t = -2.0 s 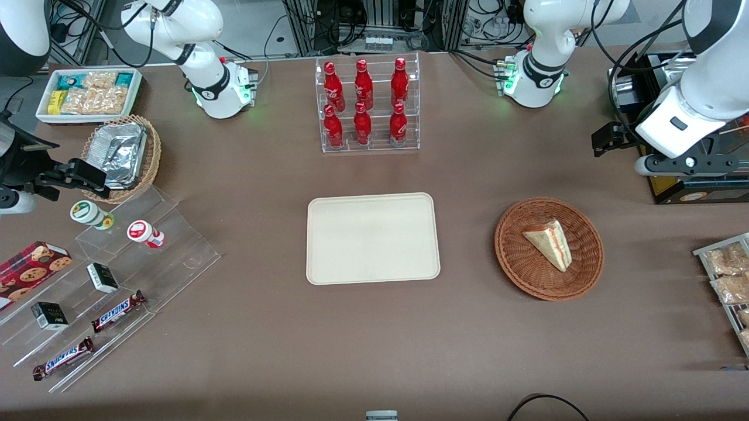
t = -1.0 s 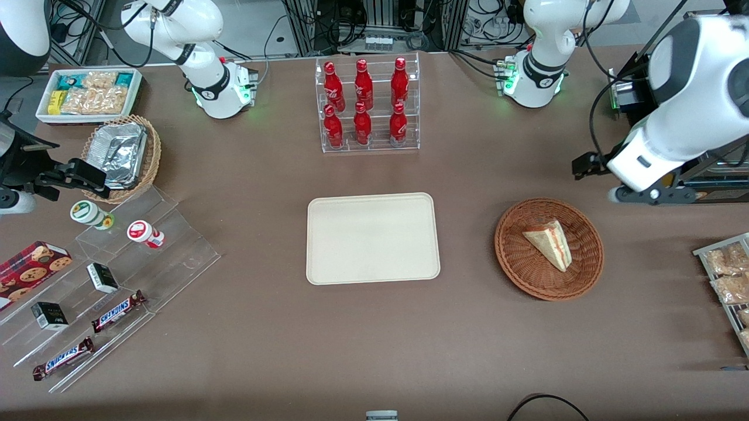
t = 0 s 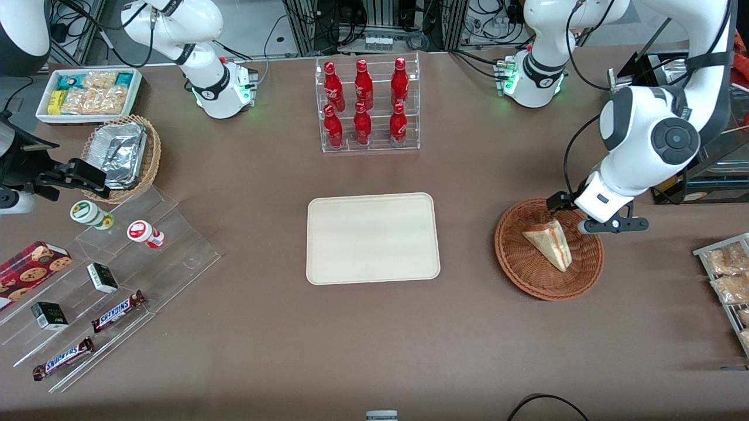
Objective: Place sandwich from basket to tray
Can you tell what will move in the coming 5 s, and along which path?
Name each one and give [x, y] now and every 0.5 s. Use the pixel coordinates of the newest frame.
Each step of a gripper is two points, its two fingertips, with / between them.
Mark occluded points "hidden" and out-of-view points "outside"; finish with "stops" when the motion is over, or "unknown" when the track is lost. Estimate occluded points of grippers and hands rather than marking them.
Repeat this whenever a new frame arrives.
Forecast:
triangular sandwich: [550, 243] [550, 243] [550, 243] [550, 243] [551, 243] [551, 242] [543, 238] [517, 234] [474, 234] [423, 234] [390, 234]
gripper: [553, 212]/[588, 210] [551, 225]/[582, 213] [548, 234]/[570, 213] [543, 236]/[565, 216] [538, 240]/[558, 220] [544, 233]/[551, 227] [545, 225]/[549, 221] [514, 219]/[519, 216] [470, 213]/[475, 211] [418, 212]/[423, 211] [384, 215]/[389, 213]

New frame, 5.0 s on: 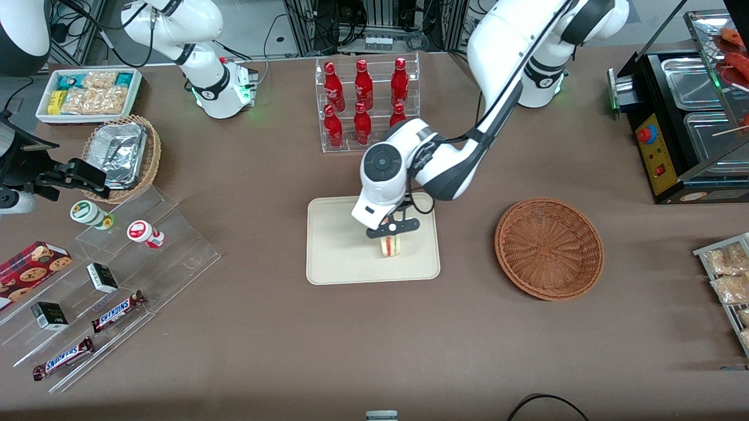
gripper: [385, 214]/[390, 213] [378, 225]/[383, 224] [377, 227]/[382, 226] [371, 228]/[382, 225] [360, 230]/[390, 222] [365, 215]/[399, 207] [393, 217]/[430, 208] [450, 220]/[491, 212] [523, 214]/[567, 210] [561, 173]/[607, 175] [603, 148]/[653, 151]

